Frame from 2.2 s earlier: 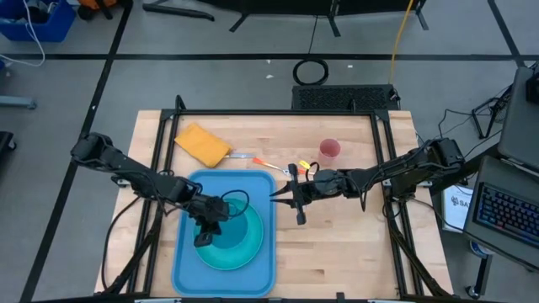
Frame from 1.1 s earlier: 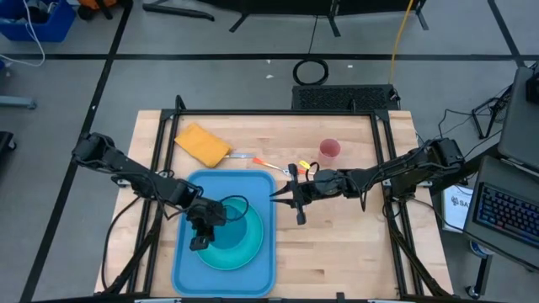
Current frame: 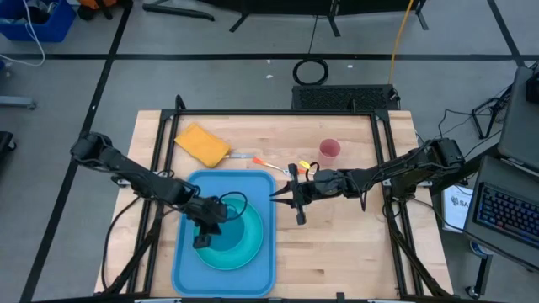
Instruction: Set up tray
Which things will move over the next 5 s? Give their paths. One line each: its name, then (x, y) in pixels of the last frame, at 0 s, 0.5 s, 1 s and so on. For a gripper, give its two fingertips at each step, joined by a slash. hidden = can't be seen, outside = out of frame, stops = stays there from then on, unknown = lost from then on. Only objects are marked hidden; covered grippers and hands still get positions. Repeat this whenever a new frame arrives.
pink cup: (328, 151) (328, 151) (328, 151) hidden (328, 151) (328, 151) (328, 151) (327, 151) (320, 152) (311, 154) (297, 181)
robot's left gripper: (220, 233)/(220, 234) (229, 202)/(229, 202) stops
robot's right gripper: (270, 199)/(269, 196) (274, 185)/(274, 182) (290, 164)/(291, 161) (309, 154)/(315, 146) (315, 152)/(321, 145) (319, 156)/(326, 149) (320, 154)/(324, 150) (319, 153)/(319, 153) (317, 152)/(317, 152) (310, 155)/(310, 155) (303, 190)/(303, 190)

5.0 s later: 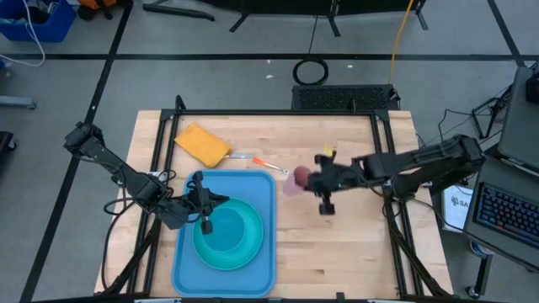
pink cup: (297, 181) (291, 226) (280, 241) (269, 257) (263, 265) (261, 267) (259, 269) (258, 271) stops
robot's left gripper: (230, 198)/(230, 198) (230, 198)/(230, 198) (229, 198)/(229, 198) (229, 197)/(229, 197) (229, 197)/(229, 197) (229, 197)/(229, 197) (229, 197)/(229, 198) (229, 198)/(229, 198) (229, 198)/(229, 198) (229, 197)/(229, 197) (232, 185)/(232, 186)
robot's right gripper: (303, 190)/(303, 190) (300, 233)/(300, 233) (286, 258)/(286, 258) (277, 271)/(277, 271) (274, 273)/(274, 273) (271, 274)/(271, 274) (271, 275)/(271, 274) (270, 278)/(268, 276) (267, 280)/(263, 277) (265, 274)/(262, 271) (276, 264)/(274, 262)

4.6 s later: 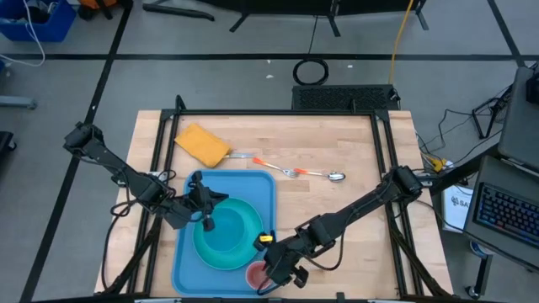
yellow folded cloth: (203, 145) (203, 145) (203, 145) (203, 145) (203, 145) (203, 145) (203, 145) (203, 145) (203, 146) (206, 150) (208, 155)
robot's left gripper: (229, 195)/(229, 196) (232, 183)/(233, 184) (226, 166)/(226, 166) (218, 152)/(223, 156) (213, 150)/(220, 157) (212, 156)/(218, 163) (213, 159)/(219, 166) (207, 155)/(213, 162) (209, 159)/(210, 160) (209, 159)/(210, 160) (209, 172)/(210, 173)
robot's right gripper: (266, 273)/(263, 270) (276, 254)/(275, 252) (287, 196)/(287, 195) (285, 158)/(285, 157) (290, 130)/(290, 129) stops

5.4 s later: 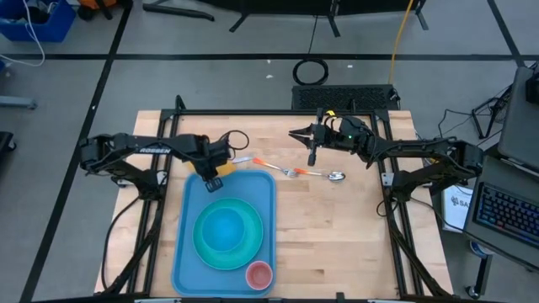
yellow folded cloth: (210, 159) (219, 166) (229, 172) (235, 176) stops
robot's left gripper: (211, 176)/(211, 177) (225, 179)/(225, 180) (235, 178)/(237, 182) (230, 173)/(231, 178) (206, 168)/(207, 172) (201, 163)/(201, 168) (206, 166)/(206, 171) (208, 164)/(206, 173) (211, 165)/(209, 173) (214, 168)/(213, 175) (214, 171)/(213, 172)

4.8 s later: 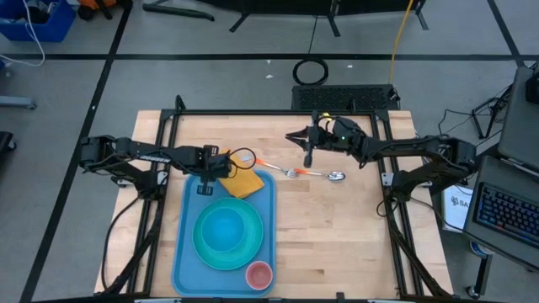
yellow folded cloth: (235, 176) (232, 176) (231, 179) (231, 182) (231, 185) stops
robot's left gripper: (214, 170)/(213, 173) (209, 174)/(209, 175) (209, 188)/(209, 188) (209, 192)/(209, 193) (207, 193)/(207, 196) (207, 177)/(207, 181) (208, 177)/(209, 180) (206, 184)/(207, 187) (209, 191)/(209, 194) (206, 185)/(207, 188) (208, 178)/(209, 181)
robot's right gripper: (285, 136)/(285, 134) (285, 135)/(285, 134) (285, 135)/(285, 134) (284, 140)/(284, 139) (284, 143)/(284, 142) (283, 147)/(283, 145) (283, 147)/(283, 146) (283, 147)/(283, 146) (284, 154)/(284, 153) (285, 172)/(285, 172) (284, 176)/(284, 176)

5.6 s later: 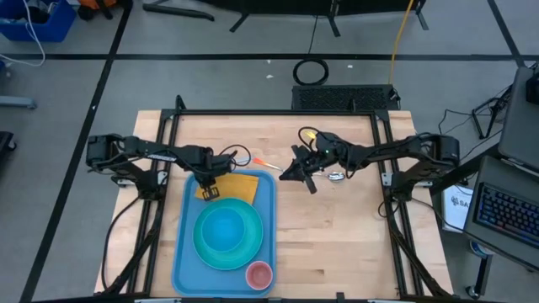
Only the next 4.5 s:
robot's left gripper: (207, 185)/(207, 185) (206, 192)/(207, 192) (207, 191)/(207, 192) (212, 180)/(213, 181) (222, 166)/(222, 167) (231, 160)/(231, 161) stops
robot's right gripper: (279, 179)/(279, 179) (279, 179)/(279, 179) (279, 180)/(279, 180) (279, 180)/(279, 180) (280, 181)/(280, 181) (273, 188)/(273, 188) (270, 188)/(270, 188) (261, 192)/(261, 192) (255, 192)/(255, 192) (251, 194)/(251, 194)

